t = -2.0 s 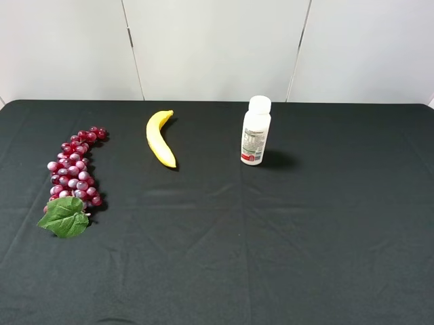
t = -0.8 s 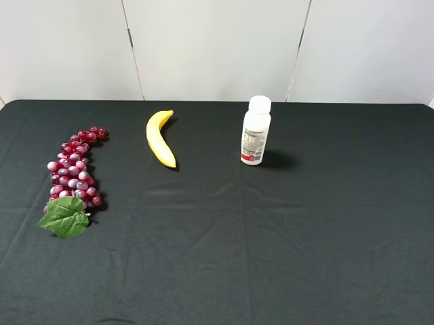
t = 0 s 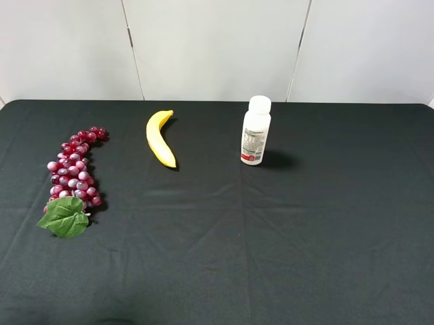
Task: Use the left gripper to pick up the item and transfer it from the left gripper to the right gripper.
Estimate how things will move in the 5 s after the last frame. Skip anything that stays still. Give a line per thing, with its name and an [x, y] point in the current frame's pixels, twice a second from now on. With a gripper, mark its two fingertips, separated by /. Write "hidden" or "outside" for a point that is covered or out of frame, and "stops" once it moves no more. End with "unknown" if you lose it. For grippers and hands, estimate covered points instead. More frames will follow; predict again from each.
bunch of red grapes with green leaf: [73, 180] [73, 180] [73, 180] [73, 180] [77, 180] [75, 179] [74, 177] [72, 175] [57, 162] [28, 154] [7, 152]
left gripper: outside [27, 171]/[0, 175] [63, 180]/[0, 182] [96, 189]/[38, 193] [108, 194]/[55, 198] [103, 198]/[64, 200] [96, 198]/[70, 199] [93, 194]/[67, 195] [77, 172]/[50, 173] [40, 158]/[16, 158] [6, 152]/[0, 149]

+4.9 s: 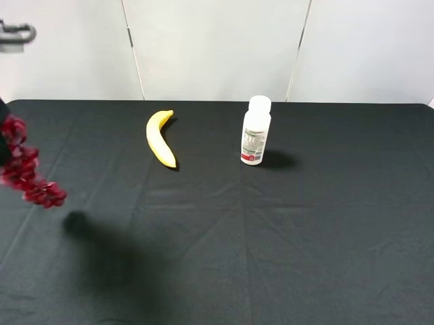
bunch of red grapes with green leaf: [10, 157] [28, 137] [57, 122] [112, 121] [158, 124] [169, 121] [181, 104] [191, 96] [199, 90] [211, 78] [213, 74]
left gripper: [7, 159]/[0, 156] [25, 141]/[15, 134] [50, 130]/[34, 121] [105, 135]/[96, 119] [152, 140]/[150, 120] [165, 136]/[164, 117] [175, 120]/[174, 102] [186, 111]/[184, 93] [196, 105]/[193, 87] [214, 95]/[209, 78] [219, 91]/[214, 74]
right gripper: outside outside outside outside [396, 171]/[433, 144] [360, 149]/[412, 124] [289, 142]/[334, 109] [223, 136]/[265, 99] [202, 129]/[243, 93] [191, 124]/[231, 89] [198, 116]/[222, 95]

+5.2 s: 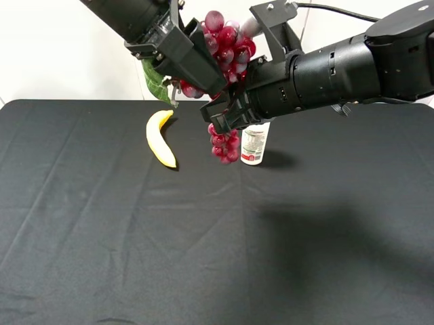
bunch of red grapes with green leaf: [214, 73] [206, 92] [202, 119] [204, 120] [205, 120] [205, 120] [205, 120] [205, 120] [205, 120] [205, 120] [206, 112]
left gripper: [220, 89]/[216, 72] [228, 96]/[217, 69] [213, 91]/[201, 60] [149, 70]/[140, 40] [85, 60]/[76, 27] outside outside outside outside outside outside

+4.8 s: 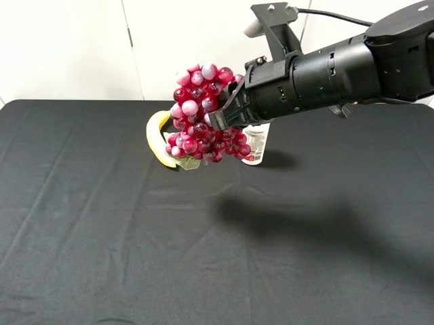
bunch of red grapes with green leaf: [205, 120] [209, 106] [254, 131] [306, 148] [335, 152] [324, 174] [313, 180] [308, 184] [306, 189] stops
right gripper: [202, 114]/[219, 100] [206, 97]/[224, 83] [255, 125]/[271, 114] [307, 146]/[324, 139] [338, 148]/[354, 143] [326, 182]/[342, 179] [314, 191]/[352, 191] [311, 194]/[359, 195] [322, 189]/[374, 191] [352, 159]/[411, 159] outside

